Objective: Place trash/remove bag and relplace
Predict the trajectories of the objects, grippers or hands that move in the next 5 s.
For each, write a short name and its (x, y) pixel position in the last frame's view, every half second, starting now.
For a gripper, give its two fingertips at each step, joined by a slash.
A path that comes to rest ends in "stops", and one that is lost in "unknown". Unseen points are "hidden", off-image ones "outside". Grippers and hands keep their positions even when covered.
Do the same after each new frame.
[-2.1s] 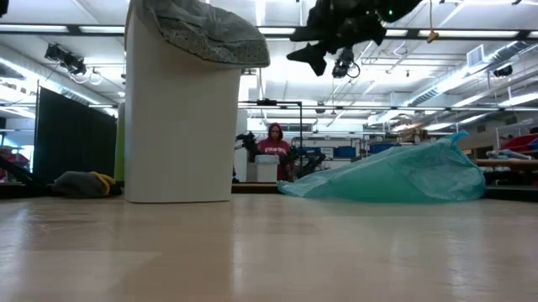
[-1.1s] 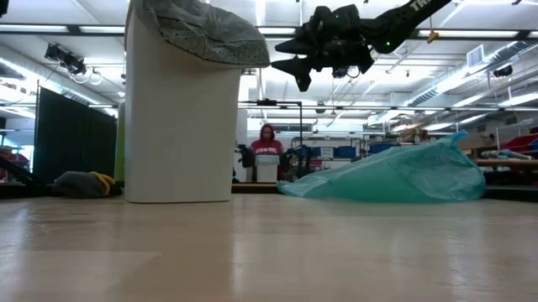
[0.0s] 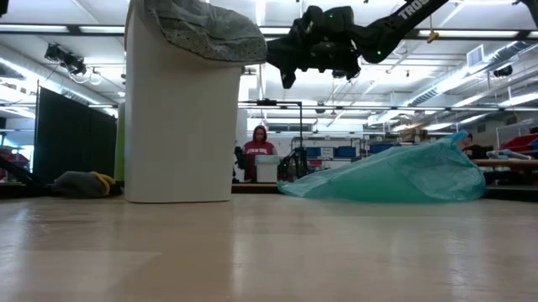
robot's right gripper: (261, 45)/(258, 52) (258, 51)/(258, 51) (268, 63)/(268, 67) (273, 40)/(269, 61) (269, 42)/(266, 59) (257, 45)/(254, 62) (250, 38)/(248, 46) (251, 47)/(251, 47) (268, 53)/(267, 61) (259, 39)/(257, 61) (248, 45)/(246, 67)

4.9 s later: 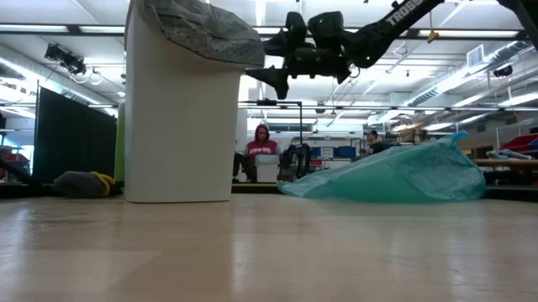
grey plastic bag: (195, 55) (198, 53) (196, 55) (197, 53) (199, 51) (200, 48) (201, 46) (202, 44) (201, 42) (202, 46) (202, 47)
robot's left gripper: outside outside outside outside outside outside outside outside (231, 2)/(231, 2) (227, 13)/(227, 13) (224, 17)/(224, 17)
robot's right gripper: (249, 48)/(247, 69) (251, 40)/(245, 63) (242, 50)/(240, 60) (247, 54)/(247, 54) (250, 30)/(250, 30) outside outside outside outside outside (271, 25)/(277, 39)

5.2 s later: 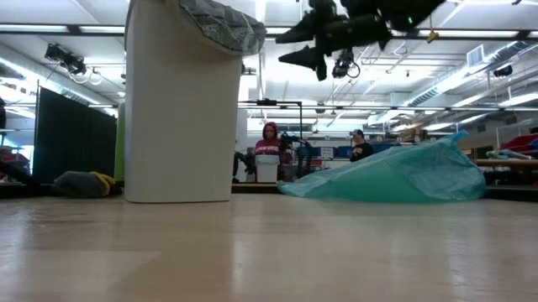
white trash bin: (182, 103) (182, 103) (182, 103) (178, 102) (164, 100) (150, 96) stops
grey plastic bag: (202, 47) (202, 47) (202, 47) (197, 43) (183, 36) (170, 34) (173, 35) (176, 39) (175, 44) stops
robot's left gripper: (214, 22)/(214, 22) (210, 24)/(210, 24) (207, 29)/(207, 28) (203, 33)/(203, 33) (202, 34)/(203, 33) (199, 36)/(200, 36) (196, 38)/(196, 37) (194, 39)/(195, 39) (192, 41)/(193, 41) (192, 41)/(193, 40) (197, 38)/(197, 38)
robot's right gripper: (275, 42)/(279, 58) (291, 57)/(292, 71) (276, 72)/(275, 86) (242, 65)/(242, 79) (225, 5)/(219, 21) outside/(213, 2) (243, 9)/(242, 12) (252, 36)/(252, 36) (260, 84)/(260, 84) (277, 90)/(276, 92) (288, 42)/(285, 51)

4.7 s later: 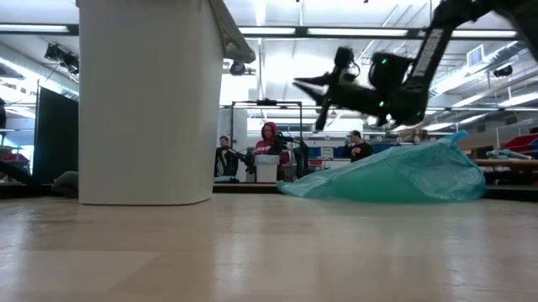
grey plastic bag: (175, 44) (175, 44) (175, 44) (175, 44) (175, 44) (174, 43) (174, 43) (173, 42) (172, 39) (168, 34) (162, 31)
robot's right gripper: (293, 78)/(292, 81) (272, 50)/(269, 66) (263, 51)/(262, 68) (257, 47)/(257, 63) (254, 53)/(255, 69) (253, 54)/(254, 67) (249, 42)/(250, 56) (243, 50)/(243, 51) (251, 11)/(251, 11) outside outside

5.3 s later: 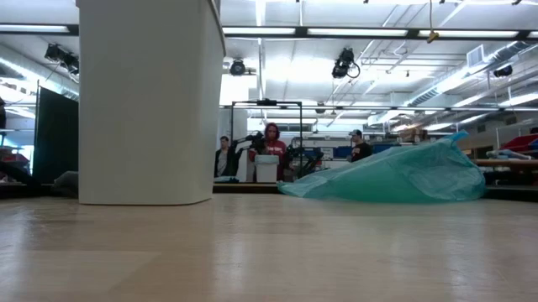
white trash bin: (150, 96) (150, 96) (150, 96) (150, 96) (152, 96) (166, 96) (173, 96) stops
grey plastic bag: (160, 30) (160, 30) (160, 30) (162, 30) (165, 30) (175, 26) hidden hidden hidden (185, 17) hidden
robot's left gripper: (198, 43)/(198, 42) outside outside outside outside outside outside outside outside outside outside

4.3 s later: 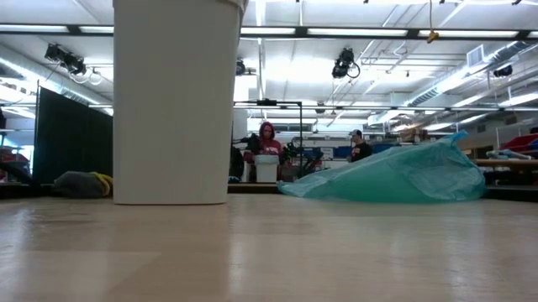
white trash bin: (175, 96) (175, 96) (175, 96) (175, 96) (175, 96) (175, 96) (182, 94) (185, 93) (185, 93) (185, 93) (190, 92)
grey plastic bag: (185, 17) hidden hidden hidden hidden hidden hidden hidden (467, 42) (374, 67) (360, 88)

